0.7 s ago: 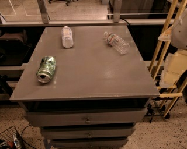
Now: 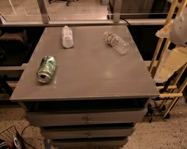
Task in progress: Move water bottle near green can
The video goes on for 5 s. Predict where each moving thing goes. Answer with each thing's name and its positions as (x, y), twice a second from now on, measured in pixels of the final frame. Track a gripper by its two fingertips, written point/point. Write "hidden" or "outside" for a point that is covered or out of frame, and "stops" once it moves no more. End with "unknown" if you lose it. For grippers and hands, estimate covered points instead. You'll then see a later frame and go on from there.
clear water bottle with red-striped label: (117, 43) (117, 43) (117, 43) (117, 43) (117, 43) (117, 43) (117, 43) (117, 43) (116, 42) (115, 41) (113, 39)
robot gripper with yellow fingers: (157, 80)/(156, 34) (151, 73)/(153, 31) (145, 67)/(149, 27) (134, 61)/(141, 31) (123, 56)/(132, 34) (116, 52)/(126, 37) (114, 49)/(125, 37) (111, 48)/(123, 37) (110, 50)/(121, 39) (111, 51)/(120, 40) (112, 48)/(119, 39)

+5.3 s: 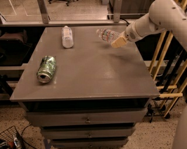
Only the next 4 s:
clear water bottle with red-striped label: (111, 37) (106, 34) (101, 30) (94, 32) (84, 42) (78, 53) (75, 59) (74, 62) (72, 65)
robot gripper with yellow fingers: (112, 46)/(118, 38) (110, 43)/(115, 33) (107, 40)/(113, 29) (103, 42)/(108, 29) (93, 52)/(98, 38) (88, 62)/(92, 49) (85, 69)/(89, 54) (82, 75)/(88, 56) (79, 80)/(86, 58)

